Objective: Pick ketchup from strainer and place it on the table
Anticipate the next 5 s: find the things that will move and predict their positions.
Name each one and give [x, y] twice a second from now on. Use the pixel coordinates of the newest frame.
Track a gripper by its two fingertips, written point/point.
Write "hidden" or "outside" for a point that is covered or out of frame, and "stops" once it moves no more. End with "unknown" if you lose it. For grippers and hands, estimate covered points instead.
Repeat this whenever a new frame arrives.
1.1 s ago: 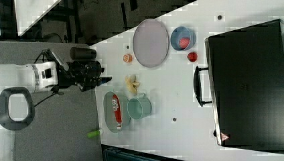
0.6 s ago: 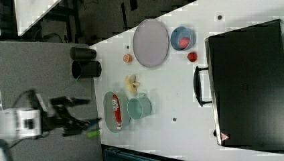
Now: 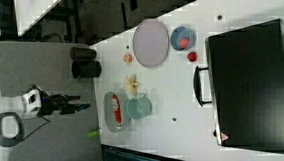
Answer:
red ketchup bottle: [117, 111] [117, 111] [117, 111] [117, 111] [117, 111] [112, 112] [101, 115] [93, 115] [104, 101] [116, 87] [133, 86]
black robot gripper: [90, 105]/[80, 97] [96, 107]/[88, 103] [102, 109]/[95, 108] [109, 108]/[104, 108] [116, 108]/[112, 108] [115, 109]/[111, 109] [105, 111]/[100, 111] [98, 112]/[93, 112] [110, 97]/[105, 97] [122, 82]/[117, 83] [139, 82]/[134, 82]

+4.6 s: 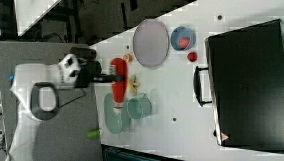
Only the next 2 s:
red ketchup bottle: [119, 83] [138, 87] [158, 90] [167, 95] [170, 98]
black robot gripper: [126, 78]/[120, 79] [145, 83]/[140, 83] [164, 87]/[159, 87] [173, 92]/[167, 89] [177, 95]/[170, 90]

